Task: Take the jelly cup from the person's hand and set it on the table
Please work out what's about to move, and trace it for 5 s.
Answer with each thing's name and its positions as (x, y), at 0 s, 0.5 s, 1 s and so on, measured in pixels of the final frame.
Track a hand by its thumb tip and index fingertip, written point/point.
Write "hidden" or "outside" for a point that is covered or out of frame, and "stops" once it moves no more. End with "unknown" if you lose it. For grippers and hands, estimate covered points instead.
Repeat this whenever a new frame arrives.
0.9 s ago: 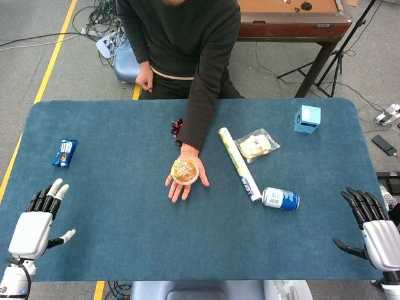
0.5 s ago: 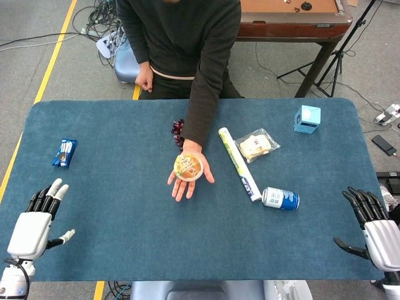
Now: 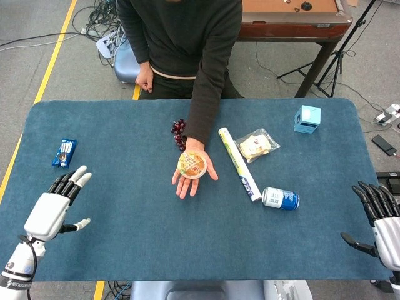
orange jelly cup: (192, 165) (193, 164) (193, 165) (195, 165) (198, 166) (199, 167) (196, 164) (168, 154) (145, 159) (142, 164) (139, 167)
left robot hand: (89, 220)/(91, 174) (129, 200)/(146, 157) (156, 186)/(176, 147) (176, 181)/(200, 146) (185, 181)/(208, 151) (189, 181)/(209, 153) (188, 178)/(207, 149) (159, 169)/(179, 139) (139, 173)/(154, 145) (137, 178)/(150, 151) (134, 175)/(145, 140)
right robot hand: (341, 234)/(352, 186) (344, 233)/(354, 185) (342, 233)/(352, 185) (344, 234)/(354, 185) (346, 235)/(357, 187) (348, 236)/(360, 188) (348, 236)/(361, 189) (343, 235)/(354, 187) (340, 235)/(349, 188) (342, 236)/(352, 189) (344, 237)/(355, 190)

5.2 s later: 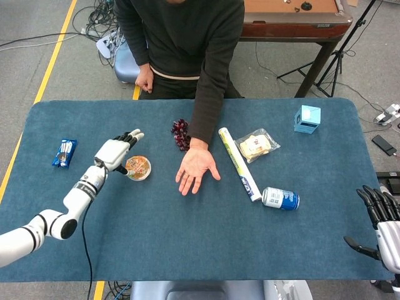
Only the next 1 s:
left robot hand: (133, 173)/(143, 134) (102, 177)/(101, 135) (77, 197)/(69, 154)
right robot hand: (344, 238)/(357, 190) (339, 235)/(349, 187) (334, 233)/(342, 186)

